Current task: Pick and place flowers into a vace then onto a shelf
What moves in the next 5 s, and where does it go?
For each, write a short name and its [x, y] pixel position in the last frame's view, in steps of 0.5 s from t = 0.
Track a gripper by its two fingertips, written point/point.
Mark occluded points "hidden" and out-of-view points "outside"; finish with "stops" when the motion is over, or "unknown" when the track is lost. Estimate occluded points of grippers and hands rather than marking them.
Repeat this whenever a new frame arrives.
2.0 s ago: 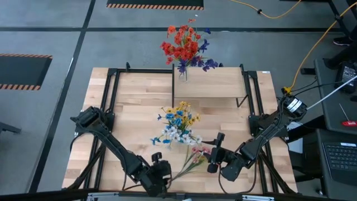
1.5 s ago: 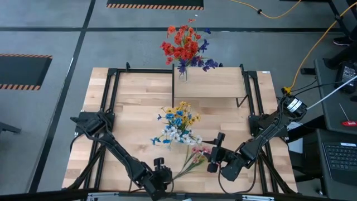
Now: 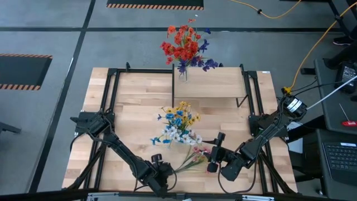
pink flower bunch: [190, 160] [191, 162] [192, 164] [194, 168] [195, 176] [202, 178] [209, 164] [208, 167] [203, 171] [198, 174] [193, 178]
robot's left gripper: [166, 168]/[167, 175] [166, 171]/[166, 172] [163, 172]/[163, 172] [161, 174]/[161, 174] [160, 179]/[160, 179] [168, 175]/[168, 175] [177, 166]/[177, 166] [178, 166]/[178, 166] [180, 160]/[180, 161] [180, 162]/[180, 162] [177, 164]/[177, 164]
robot's right gripper: [200, 150]/[202, 142] [200, 150]/[202, 142] [200, 155]/[202, 146] [206, 159]/[208, 149] [213, 157]/[215, 148] [212, 158]/[214, 149] [202, 167]/[203, 157] [189, 169]/[189, 159] [181, 175]/[181, 165] [178, 171]/[179, 161] [178, 171]/[179, 161]

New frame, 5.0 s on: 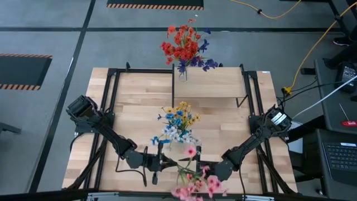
pink flower bunch: [193, 178] [197, 172] [198, 173] [202, 169] [205, 172] [209, 165] [221, 147] [220, 143] [219, 141] [215, 137] [208, 132]
robot's left gripper: [177, 164]/[177, 164] [179, 161]/[179, 161] [180, 161]/[180, 161] [178, 167]/[177, 169] [170, 175]/[167, 181] [161, 167]/[161, 168] [162, 166]/[162, 166] [164, 164]/[163, 164] stops
robot's right gripper: [178, 171]/[179, 161] [178, 169]/[179, 162] [178, 167]/[178, 163] [178, 166]/[178, 166] [182, 167]/[182, 167] [187, 165]/[187, 165] [201, 149]/[201, 149] [196, 142]/[196, 142] [195, 136]/[195, 136] [193, 135]/[193, 135] [190, 133]/[190, 133]

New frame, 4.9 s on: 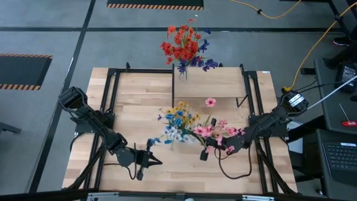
pink flower bunch: [210, 133] [203, 131] [198, 131] [198, 132] [198, 132] [199, 132] [200, 131] [201, 131] [203, 134] stops
blue flower bunch: [172, 126] [173, 121] [175, 118] [176, 117] [178, 116] [178, 115] stops
white flower bunch: [179, 135] [177, 131] [177, 130] [178, 130] [178, 129] [178, 127] [178, 125] [178, 125] [179, 130] [179, 128] [178, 125]
yellow flower bunch: [184, 116] [189, 116] [192, 116] [193, 116] [195, 117] [196, 116] [196, 116] stops
robot's right gripper: [190, 133]/[190, 133] [187, 132]/[187, 132] [185, 131]/[185, 131] [186, 132]/[186, 132] [186, 132]/[186, 132] [185, 130]/[185, 130] [184, 133]/[185, 130] [183, 138]/[186, 129] [184, 139]/[187, 130] [187, 140]/[190, 131] [189, 141]/[191, 132]

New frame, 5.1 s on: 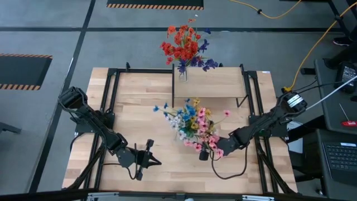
robot's left gripper: [162, 164]/[162, 164] [162, 164]/[162, 164] [162, 164]/[162, 164] [157, 158]/[157, 158] [154, 143]/[154, 143] [157, 139]/[157, 139] [160, 130]/[160, 130] stops
robot's right gripper: [189, 141]/[191, 131] [193, 146]/[195, 136] [197, 150]/[199, 141] [200, 146]/[201, 143] [198, 141]/[199, 140] [196, 146]/[199, 134] [192, 142]/[196, 129] [189, 138]/[194, 125] [184, 136]/[189, 123] stops

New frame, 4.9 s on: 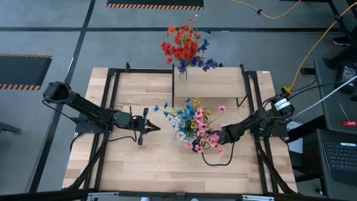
pink flower bunch: [200, 133] [199, 127] [187, 131] [187, 131] [197, 138] [214, 124] [234, 117] [244, 111] [249, 108] [250, 103] [251, 97]
teal vase: [184, 131] [184, 130] [183, 129] [183, 129] [186, 130] [195, 124] [210, 117] [218, 110] [222, 105] [225, 100] [227, 96]
blue flower bunch: [180, 114] [178, 111] [172, 112] [172, 113] [177, 118] [194, 105] [215, 94] [226, 88] [234, 83] [238, 76] [241, 70]
white flower bunch: [178, 125] [177, 117] [166, 120] [166, 121] [170, 129] [186, 113] [206, 103] [216, 90] [223, 85] [225, 77] [227, 70]
yellow flower bunch: [198, 117] [195, 116] [192, 117] [193, 117] [200, 123] [208, 112] [226, 107] [238, 99] [244, 95] [246, 90] [248, 85]
robot's right gripper: [183, 135]/[187, 124] [184, 133]/[186, 126] [184, 132]/[186, 126] [184, 133]/[186, 128] [185, 135]/[186, 130] [193, 128]/[195, 122] [208, 119]/[211, 113] [217, 111]/[221, 106] [222, 106]/[226, 101] [225, 100]/[230, 96] [227, 94]/[232, 91]

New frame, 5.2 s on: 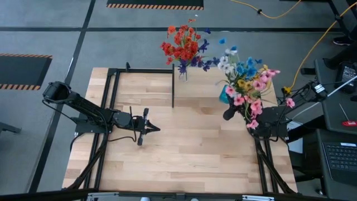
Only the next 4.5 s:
pink flower bunch: [252, 94] [245, 85] [241, 75] [240, 71] [241, 67] [241, 64] [241, 62] [241, 62] [239, 64] [237, 65]
teal vase: [227, 94] [226, 87] [225, 83] [226, 82] [227, 81] [226, 78] [225, 77] [225, 77] stops
blue flower bunch: [242, 68] [238, 61] [232, 54] [230, 52] [231, 50] [233, 47] stops
white flower bunch: [228, 66] [224, 58] [220, 52] [219, 51] [220, 48] [223, 44] stops
yellow flower bunch: [248, 83] [244, 74] [242, 68] [242, 65] [242, 63] stops
robot's right gripper: [227, 93]/[232, 89] [225, 85]/[231, 82] [224, 79]/[229, 76] [225, 76]/[230, 73] [226, 76]/[231, 73] [225, 74]/[230, 72] [225, 72]/[230, 70] [223, 74]/[230, 71] stops

